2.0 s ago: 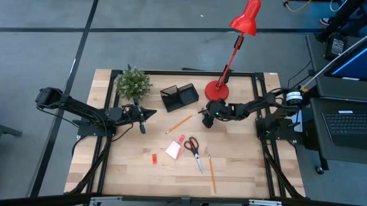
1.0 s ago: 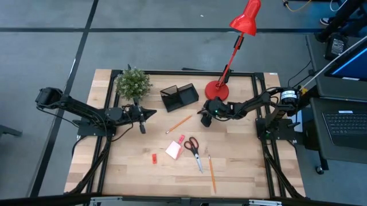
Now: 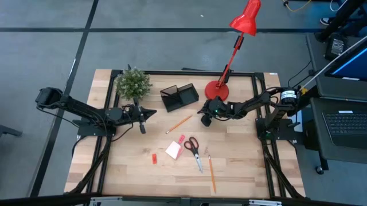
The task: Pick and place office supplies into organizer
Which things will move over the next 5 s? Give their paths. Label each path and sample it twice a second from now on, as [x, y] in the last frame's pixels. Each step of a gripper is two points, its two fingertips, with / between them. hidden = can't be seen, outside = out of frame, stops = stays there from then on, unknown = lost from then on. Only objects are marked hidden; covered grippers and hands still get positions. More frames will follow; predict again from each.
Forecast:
robot's right gripper: [202, 110]/[203, 108] [199, 108]/[200, 106] [191, 104]/[192, 102] [181, 105]/[182, 103] [172, 106]/[173, 104] [173, 106]/[174, 104] [173, 105]/[174, 103] [174, 104]/[175, 101] [172, 106]/[173, 101] [171, 114]/[172, 111] [183, 122]/[183, 122]

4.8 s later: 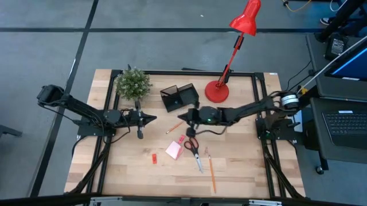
robot's right gripper: [178, 117]/[178, 117] [191, 128]/[191, 128] [198, 133]/[198, 133] [202, 145]/[202, 145] [200, 150]/[200, 150] [195, 141]/[196, 139] [194, 142]/[196, 136] [193, 142]/[195, 135] [193, 142]/[195, 135] stops

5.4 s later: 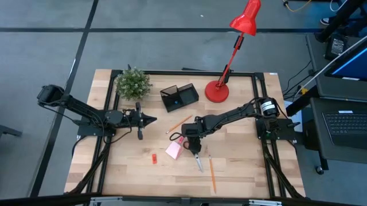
red and black scissors: [195, 152] [194, 150] [195, 147] [194, 140] [191, 126] [187, 117] [185, 117] stops
robot's left gripper: [157, 119]/[157, 119] [157, 119]/[157, 119] [157, 119]/[157, 119] [157, 118]/[157, 118] [158, 118]/[158, 118] [163, 117]/[163, 118] [173, 118]/[173, 120] [174, 111]/[175, 117] [177, 110]/[177, 116] [184, 111]/[185, 117] [184, 111]/[184, 115]
robot's right gripper: [193, 141]/[194, 134] [192, 138]/[193, 136] [193, 135]/[193, 135] [191, 125]/[191, 124] [192, 111]/[192, 110] [189, 107]/[190, 106] stops

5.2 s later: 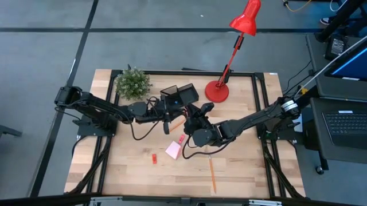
red and black scissors: [184, 116] [183, 110] [180, 104] [176, 96] [175, 88] [175, 86] [175, 84] [176, 83] [176, 84] [172, 87] [174, 89]
robot's left gripper: [184, 111]/[184, 112] [183, 110]/[183, 111] [176, 101]/[176, 102] [172, 94]/[173, 95] [171, 86]/[171, 86] [171, 84]/[171, 85] [171, 83]/[171, 84] [173, 81]/[173, 81] [171, 81]/[172, 82] [168, 87]/[168, 87] [167, 87]/[168, 88]
robot's right gripper: [188, 105]/[188, 104] [186, 107]/[188, 104] [187, 121]/[190, 116] [200, 121]/[200, 121] [200, 125]/[200, 125] [181, 133]/[181, 133] [181, 124]/[181, 124] [191, 121]/[191, 121] stops

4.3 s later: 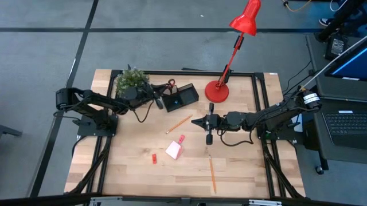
robot's left gripper: [167, 85]/[168, 86] [168, 87]/[168, 88] [165, 83]/[168, 86] [165, 88]/[167, 93] [162, 119]/[162, 119] [158, 137]/[158, 137] [154, 145]/[154, 145] [151, 150]/[151, 150] stops
robot's right gripper: [191, 122]/[191, 122] [191, 122]/[191, 122] [191, 122]/[191, 122] [191, 123]/[191, 123] [191, 122]/[191, 122] [190, 132]/[190, 132] [194, 151]/[194, 151] [208, 169]/[208, 169] [211, 170]/[212, 169] [210, 172]/[214, 169] [207, 167]/[213, 163]

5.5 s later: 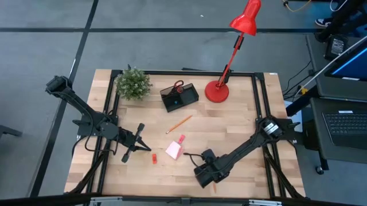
orange pencil: [212, 174] [212, 174] [213, 173] [215, 172] [215, 171] hidden [199, 150] [192, 145] [186, 145] [179, 147] [170, 148]
robot's left gripper: [151, 150]/[151, 151] [151, 150]/[151, 151] [151, 150]/[151, 151] [151, 150]/[151, 151] [151, 150]/[151, 150] [151, 150]/[151, 150] [151, 150]/[151, 150] [153, 146]/[153, 146] [157, 142]/[156, 143] [164, 143]/[162, 147] [168, 142]/[165, 149]
robot's right gripper: [208, 167]/[214, 164] [209, 165]/[214, 163] [210, 164]/[213, 163] [210, 163]/[211, 163] [209, 160]/[210, 160] [201, 156]/[202, 155] [191, 146]/[191, 145] [184, 139]/[185, 138] [179, 137]/[180, 136] [167, 143]/[168, 141] [161, 144]/[162, 142]

